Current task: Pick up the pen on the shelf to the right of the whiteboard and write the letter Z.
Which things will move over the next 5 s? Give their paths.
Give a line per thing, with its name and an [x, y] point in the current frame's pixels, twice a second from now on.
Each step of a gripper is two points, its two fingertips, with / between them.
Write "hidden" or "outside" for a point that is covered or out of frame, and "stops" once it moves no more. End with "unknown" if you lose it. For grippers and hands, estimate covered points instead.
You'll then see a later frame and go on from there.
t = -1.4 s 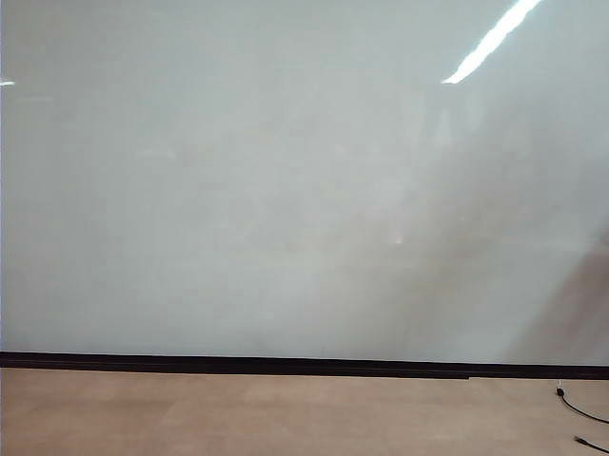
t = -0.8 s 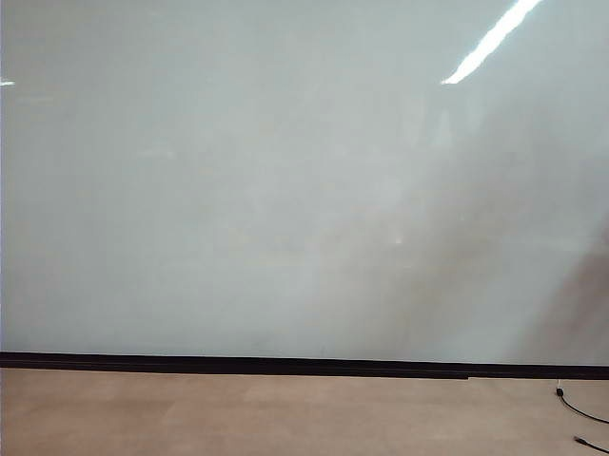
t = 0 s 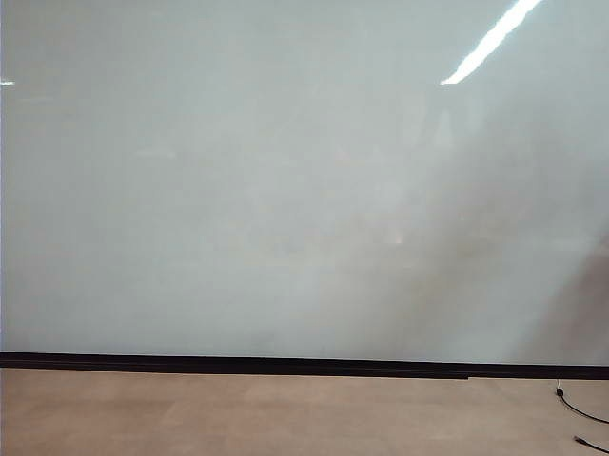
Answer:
white marker pen: hidden hidden hidden hidden hidden hidden [493, 124] [373, 104] [306, 79] [288, 59] [280, 46]
robot's right gripper: outside outside outside outside outside outside [509, 115]/[516, 116] [387, 98]/[393, 100] [313, 74]/[318, 75] [297, 52]/[302, 53] [288, 35]/[293, 37]

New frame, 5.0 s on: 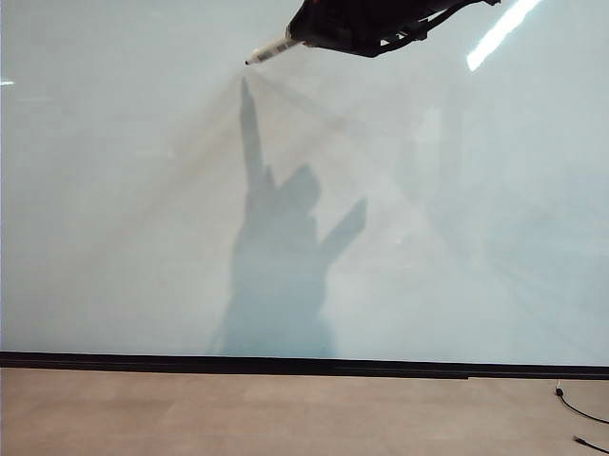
white marker pen: [280, 46] [286, 53] [290, 54] [300, 52] [342, 49] [354, 53] [278, 86] [281, 113] [285, 129] [288, 136] [294, 129]
robot's right gripper: [288, 34]/[293, 36] [296, 44]/[301, 46] [301, 45]/[306, 47] [312, 41]/[317, 43] [359, 37]/[364, 38] [371, 32]/[377, 34] [285, 76]/[291, 77] [277, 118]/[282, 119] [293, 111]/[298, 112] [293, 123]/[298, 124] [300, 113]/[305, 114]

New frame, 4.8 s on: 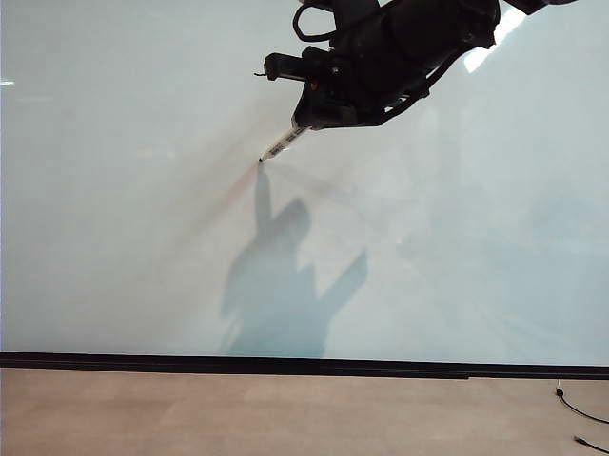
white marker pen: [288, 138] [303, 117] [318, 95] [335, 71] [351, 47] [302, 83] [289, 128] [287, 139] [294, 137] [316, 135] [349, 135]
robot's right gripper: [295, 124]/[301, 124] [307, 100]/[313, 101] [330, 78]/[335, 78] [346, 42]/[352, 42] [361, 24]/[367, 24] [289, 95]/[295, 96] [289, 121]/[294, 122] [292, 130]/[298, 131] [301, 124]/[306, 125] [322, 123]/[327, 124] [354, 121]/[359, 122]

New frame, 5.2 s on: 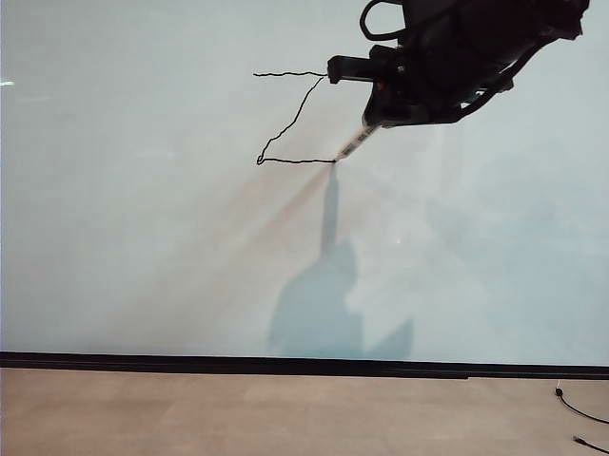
white marker pen: [363, 135] [371, 105] [397, 28] [485, 9] [547, 37] [565, 93] [589, 123] [607, 144] hidden hidden hidden
robot's right gripper: [366, 121]/[372, 121] [348, 62]/[354, 63] [410, 1]/[416, 1] outside [584, 8]/[589, 9] outside [607, 101]/outside outside outside outside outside

